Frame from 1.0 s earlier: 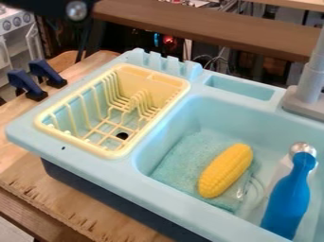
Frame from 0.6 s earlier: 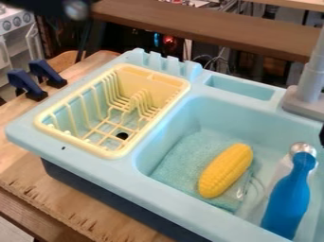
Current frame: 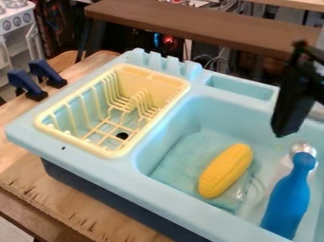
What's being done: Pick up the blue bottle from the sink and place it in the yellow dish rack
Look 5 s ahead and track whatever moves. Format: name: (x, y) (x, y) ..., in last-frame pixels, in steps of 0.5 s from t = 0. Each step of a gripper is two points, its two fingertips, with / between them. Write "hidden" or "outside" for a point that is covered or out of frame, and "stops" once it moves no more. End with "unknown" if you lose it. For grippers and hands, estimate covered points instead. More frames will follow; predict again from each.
blue bottle: (289, 200) (289, 200) (289, 200) (289, 200) (289, 200) (289, 201) (294, 203) (280, 169) (218, 102) (128, 69) (99, 74)
black robot gripper: (279, 136)/(322, 177) (254, 157)/(305, 201) (236, 161)/(285, 202) (248, 162)/(297, 199) (260, 163)/(310, 195) (281, 170)/(317, 191) (296, 174)/(316, 187) (283, 132)/(305, 143) (216, 56)/(239, 68) (118, 21)/(137, 31) (89, 33)/(107, 43)

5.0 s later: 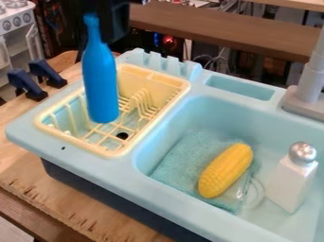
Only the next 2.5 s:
blue bottle: (99, 74) (95, 99) (96, 109) (103, 111) stops
black robot gripper: (89, 33)/(107, 43) (88, 64)/(104, 72) (89, 75)/(107, 81) (96, 70)/(119, 77) (96, 52)/(127, 60) (134, 32)/(172, 42)

